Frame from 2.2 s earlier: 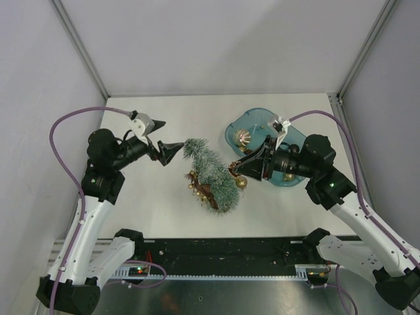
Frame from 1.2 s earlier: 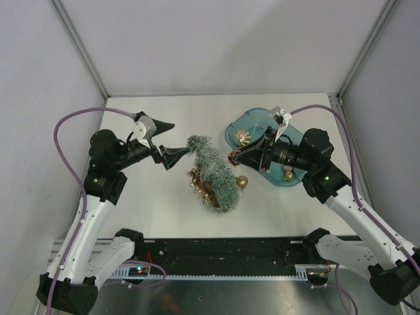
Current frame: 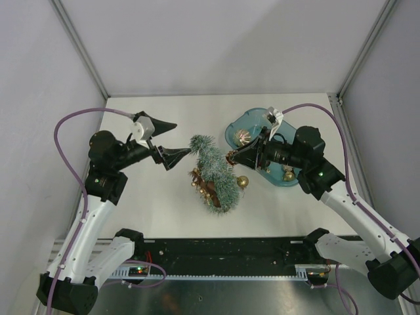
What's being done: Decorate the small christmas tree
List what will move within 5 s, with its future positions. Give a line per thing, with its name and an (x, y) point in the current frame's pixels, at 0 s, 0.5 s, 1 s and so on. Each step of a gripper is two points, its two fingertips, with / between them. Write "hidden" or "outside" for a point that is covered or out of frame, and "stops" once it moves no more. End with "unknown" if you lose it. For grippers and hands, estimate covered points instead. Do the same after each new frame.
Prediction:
white-tipped pine cone: (232, 157) (235, 156) (237, 172) (236, 173) (235, 172) (235, 171) (237, 173) (244, 175) (240, 180) (237, 182) (235, 184)
gold bauble: (242, 181) (242, 179) (242, 183) (241, 184) (241, 184) (241, 184) (242, 181) (246, 187) (244, 192) (240, 195) (239, 197)
brown ribbon with gold berries: (205, 187) (205, 184) (203, 188) (202, 188) (201, 187) (201, 187) (203, 188) (211, 190) (204, 190) (199, 185) (197, 183)
robot's left gripper: (178, 125)/(191, 148) (178, 127)/(191, 150) (178, 128)/(191, 150) (178, 129)/(191, 151) (167, 130)/(183, 147) (160, 145)/(177, 161) (186, 175)/(195, 191) (197, 178)/(206, 191) (196, 171)/(207, 182) (195, 166)/(208, 176) (195, 158)/(208, 168)
robot's right gripper: (231, 155)/(233, 152) (233, 156)/(236, 151) (233, 162)/(238, 155) (236, 158)/(242, 151) (261, 140)/(274, 142) (264, 154)/(277, 158) (266, 155)/(277, 158) (251, 176)/(259, 178) (238, 189)/(245, 191) (231, 199)/(238, 199) (242, 195)/(251, 197)

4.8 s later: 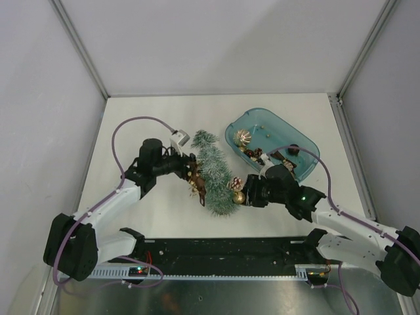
brown bauble: hidden (264, 161) (265, 161) (269, 157) (272, 154) (275, 148) (274, 140) (268, 147) (270, 156) (269, 158) hidden
robot's left gripper: (196, 162)/(209, 172) (184, 158)/(198, 167) (171, 150)/(188, 159) (168, 150)/(185, 159) (166, 154)/(183, 163) (169, 156)/(185, 166) (173, 160)/(187, 172) stops
robot's right gripper: (234, 200)/(241, 201) (256, 181)/(266, 185) (269, 143)/(280, 148) (260, 157)/(270, 161) (268, 152)/(276, 155) (274, 141)/(281, 144) (268, 138)/(272, 141) (272, 139)/(275, 143) (266, 150)/(272, 155) (270, 154)/(283, 160) (262, 158)/(276, 162)

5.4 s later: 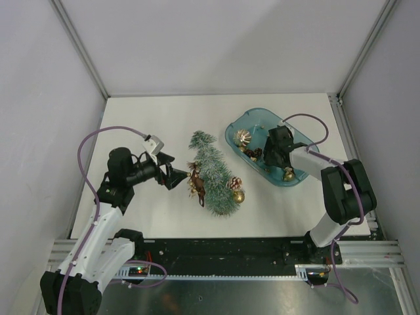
brown bauble: hidden (282, 134) (271, 141) (251, 161) (235, 167) (237, 159) (235, 156) (235, 156) (230, 162) (237, 155) (235, 161)
robot's left gripper: (175, 159)/(188, 173) (178, 161)/(191, 176) (179, 159)/(191, 176) (177, 156)/(189, 174) (174, 154)/(188, 173) (174, 154)/(187, 173) (171, 150)/(185, 169) (159, 134)/(177, 153) (165, 125)/(182, 146) (173, 126)/(188, 148) (180, 124)/(193, 148)
robot's right gripper: (264, 160)/(274, 163) (271, 142)/(281, 145) (269, 143)/(273, 143) (250, 172)/(248, 164) (237, 172)/(233, 167) (239, 163)/(236, 157) (237, 161)/(234, 155) (237, 161)/(234, 155) (232, 168)/(229, 161) (239, 160)/(237, 154) (238, 163)/(235, 156)

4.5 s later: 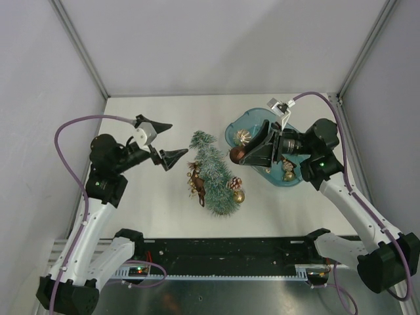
brown bauble: (238, 155) (235, 161) (234, 166) (231, 162) (232, 162) (232, 161) (231, 158) (230, 155) (230, 150) (229, 148) (232, 148)
robot's left gripper: (173, 126)/(188, 148) (180, 124)/(193, 148) (180, 123)/(193, 148) (180, 124)/(193, 149) (181, 124)/(193, 149) (181, 125)/(193, 150) stops
robot's right gripper: (239, 160)/(237, 154) (238, 163)/(235, 156) (236, 174)/(233, 167) (233, 167)/(229, 160) (234, 167)/(230, 160) (234, 165)/(230, 159) (234, 162)/(230, 155) (232, 159)/(227, 153) (233, 154)/(228, 149) (232, 150)/(227, 148) (236, 150)/(232, 149)

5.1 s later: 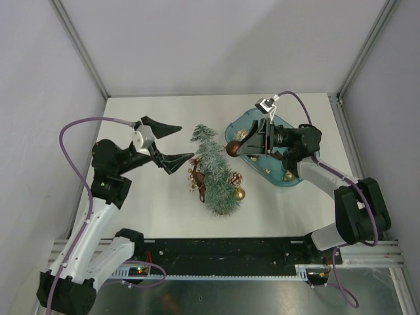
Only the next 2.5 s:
brown bauble: (233, 148) (231, 154) (270, 187) (265, 244) hidden hidden
robot's left gripper: (182, 128)/(194, 153) (183, 128)/(194, 153) (182, 128)/(194, 153) (181, 128)/(193, 153) (169, 128)/(185, 145) (155, 140)/(175, 148)
robot's right gripper: (236, 150)/(232, 150) (235, 154)/(231, 153) (236, 155)/(231, 153) (243, 147)/(240, 146) (247, 143)/(245, 142) (256, 143)/(268, 147)

